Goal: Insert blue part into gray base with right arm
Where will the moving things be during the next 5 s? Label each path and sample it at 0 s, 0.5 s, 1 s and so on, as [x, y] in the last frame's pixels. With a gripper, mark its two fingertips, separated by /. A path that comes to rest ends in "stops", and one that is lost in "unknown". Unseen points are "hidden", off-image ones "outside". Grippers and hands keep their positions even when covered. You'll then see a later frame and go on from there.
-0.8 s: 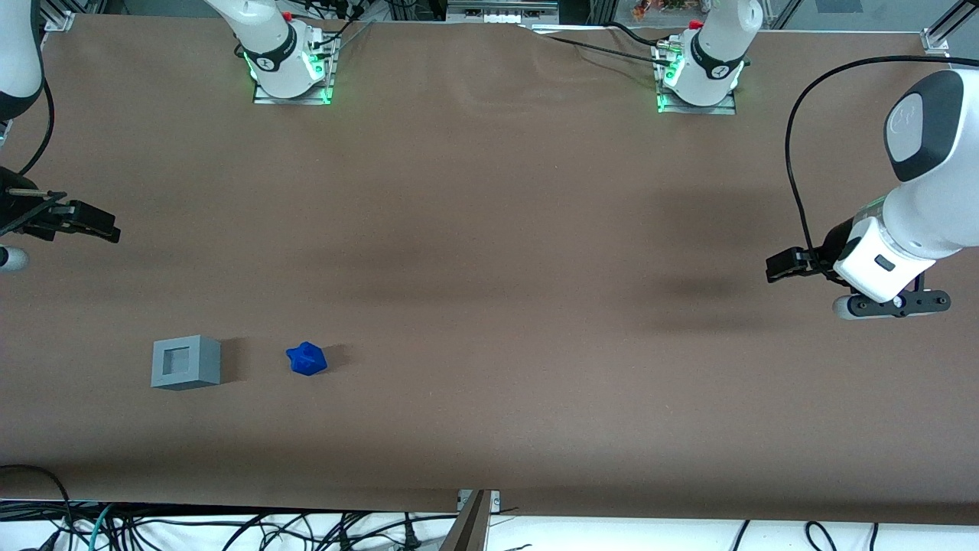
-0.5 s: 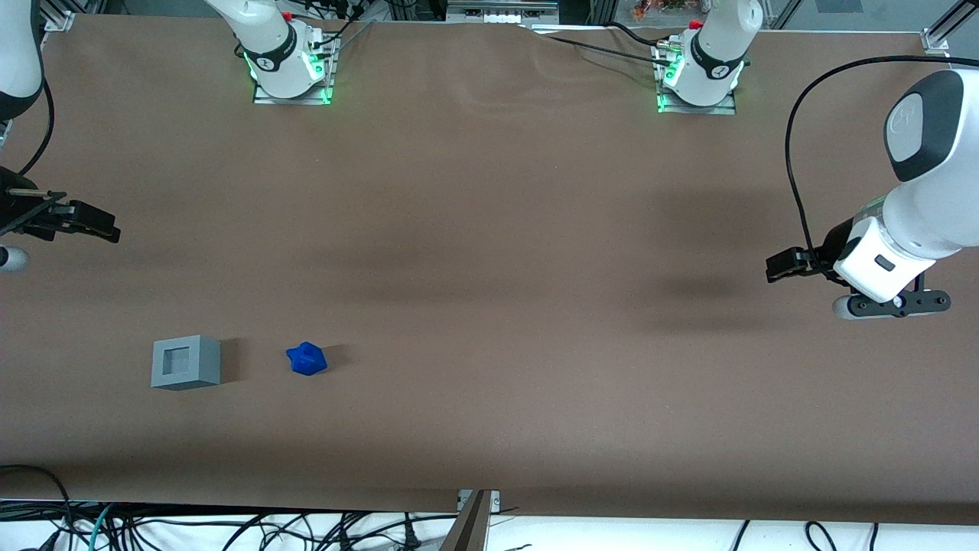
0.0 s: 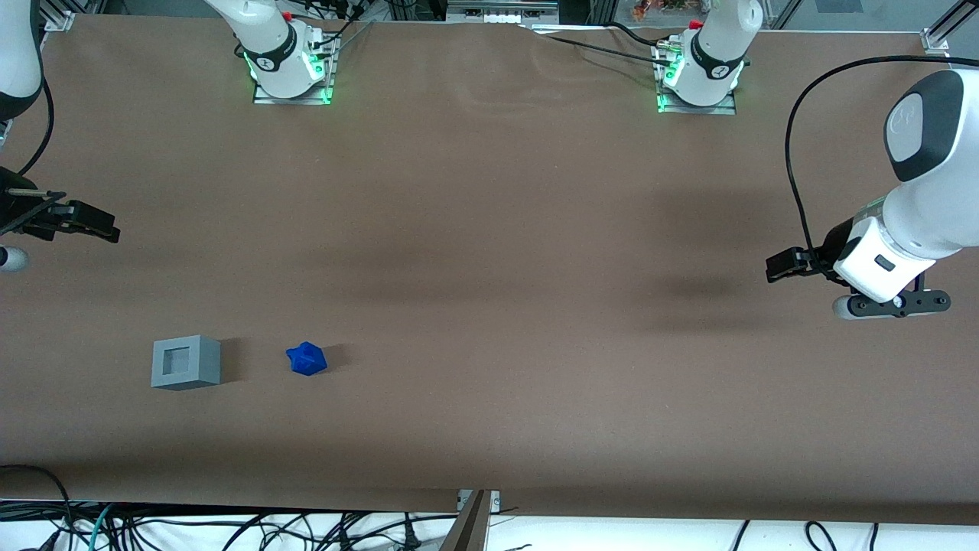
blue part: [306, 360] [306, 360] [306, 360] [306, 360] [306, 360] [306, 360] [306, 360] [306, 360] [306, 360] [306, 360] [269, 361]
gripper: [56, 236]/[115, 237] [56, 236]/[114, 237] [55, 236]/[113, 237] [63, 250]/[123, 249] [108, 279]/[165, 274] [229, 351]/[280, 336] [268, 362]/[314, 348] [278, 374]/[322, 359] [280, 375]/[323, 360] [294, 372]/[319, 363] [277, 373]/[300, 364]

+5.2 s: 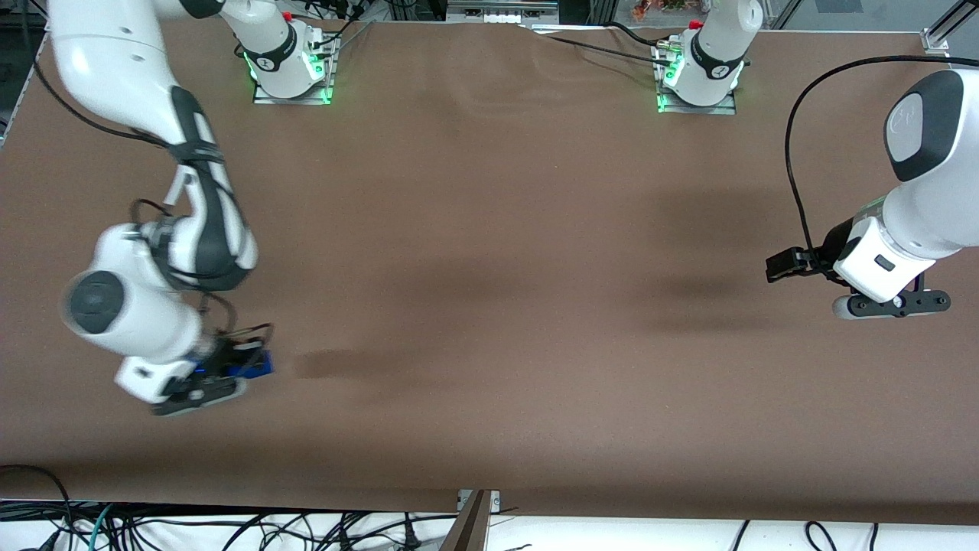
blue part: [251, 361] [140, 367] [149, 370] [160, 372] [162, 371] [164, 367] [160, 364] [165, 360] stops
gripper: [227, 375]/[253, 368] [115, 377]/[144, 373] [128, 382]/[155, 379] [139, 383]/[165, 380] [142, 382]/[168, 379] [144, 379]/[169, 375] [139, 376]/[165, 372] [144, 371]/[169, 367] [145, 371]/[170, 367] [151, 370]/[176, 367] [130, 379]/[177, 372]

